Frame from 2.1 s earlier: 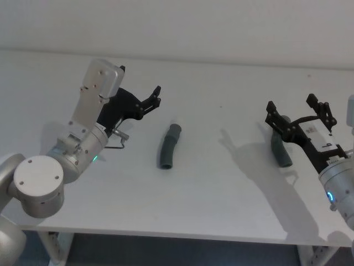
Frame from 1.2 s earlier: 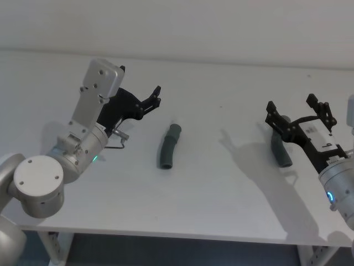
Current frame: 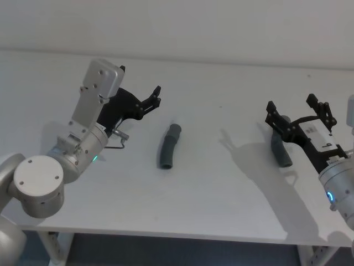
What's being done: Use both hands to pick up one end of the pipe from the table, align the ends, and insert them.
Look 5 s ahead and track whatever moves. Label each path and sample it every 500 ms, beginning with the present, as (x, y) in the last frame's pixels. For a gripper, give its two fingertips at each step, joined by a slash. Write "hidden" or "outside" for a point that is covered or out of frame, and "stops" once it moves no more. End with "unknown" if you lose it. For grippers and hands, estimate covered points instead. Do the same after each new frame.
robot's left gripper: (125, 68)/(159, 89) (131, 72)/(164, 93) (147, 83)/(177, 105) (153, 93)/(182, 114) (153, 103)/(182, 122) (152, 110)/(181, 128) (152, 112)/(182, 127) (152, 114)/(182, 129) (150, 120)/(180, 135) (148, 121)/(177, 138) (151, 122)/(179, 138)

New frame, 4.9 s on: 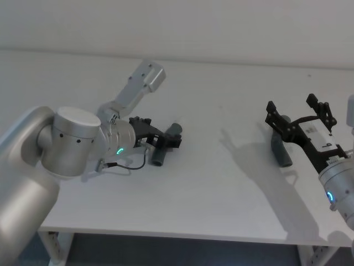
robot's left gripper: (150, 122)/(178, 138) (156, 122)/(182, 137) (164, 125)/(178, 133) (166, 126)/(176, 132) stops
robot's right gripper: (270, 103)/(309, 95) (270, 103)/(309, 95) (270, 103)/(309, 95) (270, 103)/(309, 95) (268, 104)/(307, 94) (260, 119)/(300, 104) (256, 128)/(296, 116) (249, 127)/(289, 119) (252, 125)/(291, 117) (257, 128)/(294, 122) (260, 132)/(297, 129)

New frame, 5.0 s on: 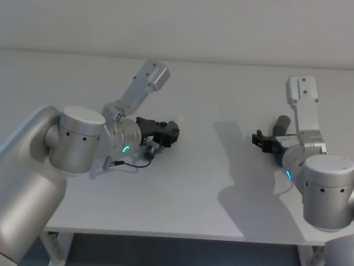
gray hose with white connector: (160, 139) (160, 139) (160, 139) (160, 139) (160, 139) (160, 139) (161, 138) (162, 134) (163, 125) (167, 120) (171, 123)
gray ribbed hose: (279, 142) (279, 142) (279, 142) (279, 142) (279, 142) (279, 142) (278, 140) (277, 136) (276, 121) (273, 107) (268, 106)
robot's left gripper: (166, 126)/(176, 132) (166, 126)/(176, 132) (166, 126)/(176, 132) (166, 126)/(176, 132) (166, 126)/(176, 132) (166, 126)/(176, 132) (166, 126)/(176, 132) (169, 124)/(178, 129) (169, 110)/(179, 117) (175, 107)/(184, 115) (181, 114)/(187, 125)
robot's right gripper: (260, 132)/(297, 129) (260, 138)/(296, 135) (263, 140)/(291, 139) (267, 141)/(286, 140) (269, 141)/(285, 141) (271, 142)/(283, 141) (271, 142)/(282, 141) (270, 139)/(282, 139) (267, 120)/(279, 120) (265, 109)/(276, 108) (261, 112)/(272, 108)

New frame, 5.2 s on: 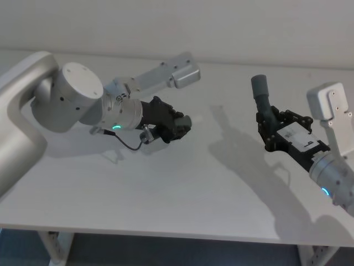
gray hose with white connector: (171, 126) (171, 126) (171, 120) (174, 115) (180, 113) (189, 116) (195, 122) (199, 126) (201, 128) (203, 128) (205, 128)
gray ribbed hose: (266, 107) (264, 112) (264, 117) (266, 129) (275, 133) (282, 137) (284, 144) (284, 147) (283, 148) (281, 148) (280, 146)
robot's left gripper: (182, 118)/(187, 129) (183, 119)/(186, 131) (184, 112)/(186, 125) (188, 106)/(191, 120) (196, 104)/(198, 118) (206, 109)/(207, 123) (214, 115)/(214, 130) (218, 120)/(217, 135) (220, 122)/(219, 137) (222, 121)/(221, 136) (224, 122)/(223, 137)
robot's right gripper: (259, 114)/(270, 109) (258, 119)/(268, 111) (258, 125)/(268, 116) (261, 141)/(269, 130) (275, 143)/(282, 131) (285, 148)/(290, 135) (288, 155)/(291, 143) (288, 156)/(291, 144) (287, 156)/(289, 145) (285, 156)/(287, 144) (283, 154)/(285, 142)

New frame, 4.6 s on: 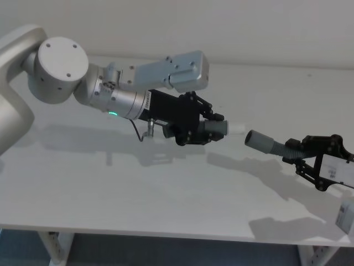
gray hose with white connector: (204, 127) (205, 128) (207, 129) (205, 131) (203, 134) (202, 134) (202, 132) (205, 132) (208, 133) stops
robot's left gripper: (222, 122)/(221, 136) (224, 123)/(223, 137) (226, 124)/(225, 138) (227, 127)/(226, 141) (221, 130)/(220, 144) (219, 129)/(218, 143) (220, 128)/(220, 142) (223, 128)/(222, 142) stops
robot's right gripper: (284, 156)/(287, 144) (282, 153)/(285, 141) (282, 152)/(284, 140) (281, 152)/(284, 140) (281, 153)/(283, 141) (282, 154)/(283, 142) (281, 154)/(283, 143) (280, 153)/(281, 141) stops

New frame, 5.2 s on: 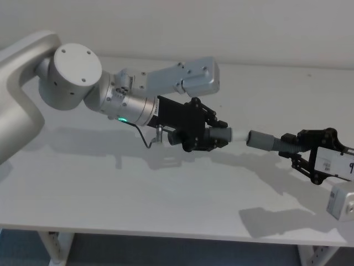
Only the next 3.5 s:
gray hose with white connector: (209, 134) (214, 134) (218, 138) (214, 137) (210, 133) (210, 132) (211, 132) (213, 131)
gray ribbed hose: (279, 144) (288, 143) (297, 141) (295, 140) (295, 140) (293, 137) (292, 136) (291, 136)
robot's left gripper: (226, 129)/(226, 143) (233, 129)/(232, 143) (236, 134)/(235, 148) (231, 131)/(230, 145) (226, 127)/(226, 141) (227, 127)/(226, 141) (228, 127)/(228, 141) (230, 127)/(230, 141)
robot's right gripper: (280, 151)/(282, 139) (281, 150)/(283, 138) (281, 149)/(283, 137) (280, 148)/(282, 136) (280, 148)/(282, 136) (279, 144)/(281, 132) (277, 142)/(279, 130) (275, 143)/(278, 131)

